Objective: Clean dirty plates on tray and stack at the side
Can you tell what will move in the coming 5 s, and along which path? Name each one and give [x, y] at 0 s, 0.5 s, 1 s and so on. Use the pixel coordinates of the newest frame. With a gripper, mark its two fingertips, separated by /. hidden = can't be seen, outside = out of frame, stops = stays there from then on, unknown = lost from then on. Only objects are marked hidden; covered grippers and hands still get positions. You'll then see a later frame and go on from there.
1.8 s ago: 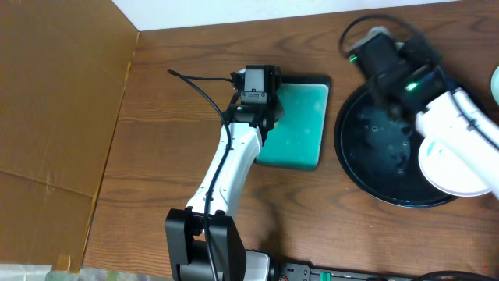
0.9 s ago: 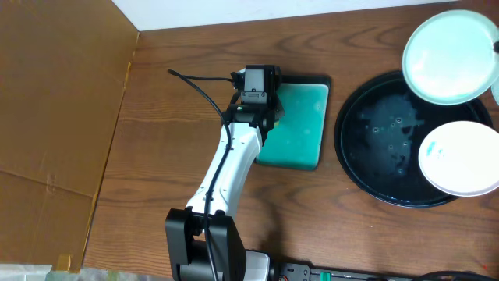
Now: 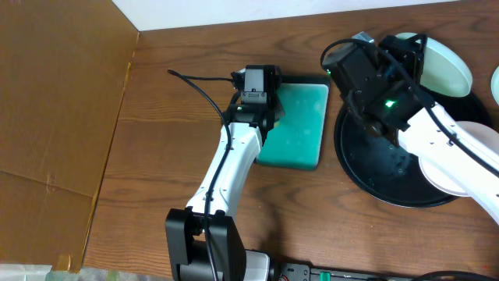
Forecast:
pale green plate: [434, 66] [433, 67] [454, 52] hidden hidden hidden hidden hidden hidden hidden hidden
white plate: [462, 158] [462, 158] [462, 158] [462, 158] [462, 158] [462, 158] [462, 158] [462, 158] [460, 158] [456, 153] [451, 119]
right gripper: [423, 41]/[417, 52] [425, 41]/[418, 52] [483, 35]/[488, 42] outside outside outside outside outside [486, 167]/[494, 171] [492, 164]/[496, 168] [489, 130]/[493, 134]

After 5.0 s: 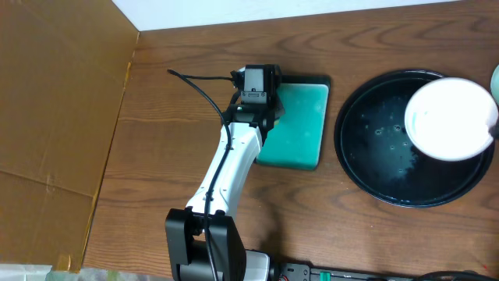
white plate: [451, 119] [409, 121] [400, 126] [404, 129] [402, 130] [398, 130] [401, 130] [402, 130] [402, 130] [405, 117] [411, 98]
green and yellow sponge: [271, 108] [288, 101] [321, 99] [377, 107] [386, 117] [378, 125] [374, 112] [383, 125] hidden [310, 101] [289, 116]
left gripper: [264, 103]/[278, 103] [277, 97]/[289, 96] [309, 93]/[321, 96] [366, 100]/[376, 106] [379, 110]/[388, 117] [373, 118]/[384, 125] [366, 105]/[377, 112] [374, 117]/[385, 124] [358, 105]/[369, 112] [313, 96]/[325, 100] [284, 110]/[297, 112]
right gripper: [489, 130]/[493, 134] [445, 124]/[449, 130] [435, 126]/[438, 132] [438, 128]/[442, 133] [433, 128]/[437, 133] [428, 127]/[432, 133] [432, 126]/[436, 132] [433, 126]/[437, 132] [433, 126]/[437, 132] [427, 103]/[432, 111] [423, 83]/[427, 92]

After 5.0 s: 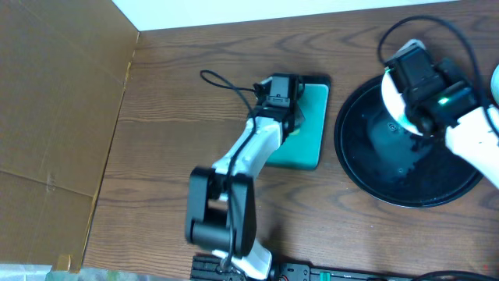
white plate: [411, 98] [429, 80] [428, 94] [412, 106] [422, 98] [470, 74] hidden hidden hidden hidden hidden
left gripper: [284, 110]/[297, 112] [281, 115]/[296, 116] [274, 111]/[290, 111] [270, 108]/[286, 108] stops
right gripper: [423, 83]/[427, 92] [432, 58]/[426, 68] [431, 70]/[425, 80] [417, 85]/[412, 94] [398, 95]/[395, 105] outside outside outside [476, 138]/[475, 172] [463, 146]/[472, 177] [454, 158]/[491, 175]

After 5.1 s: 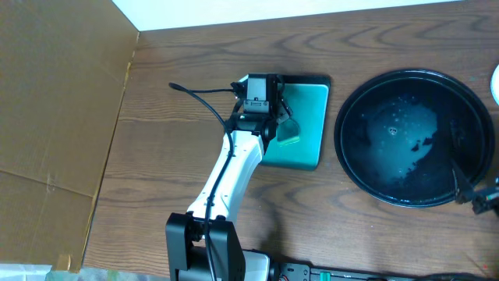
left gripper: [270, 108]/[286, 108] [270, 108]/[286, 108] [270, 108]/[286, 108] [270, 108]/[286, 108] [265, 106]/[287, 105] [252, 116]/[283, 116] [243, 144]/[280, 140] [243, 157]/[282, 155] stops
right gripper: [452, 161]/[496, 175] [455, 172]/[497, 172] [467, 167]/[497, 167] stops

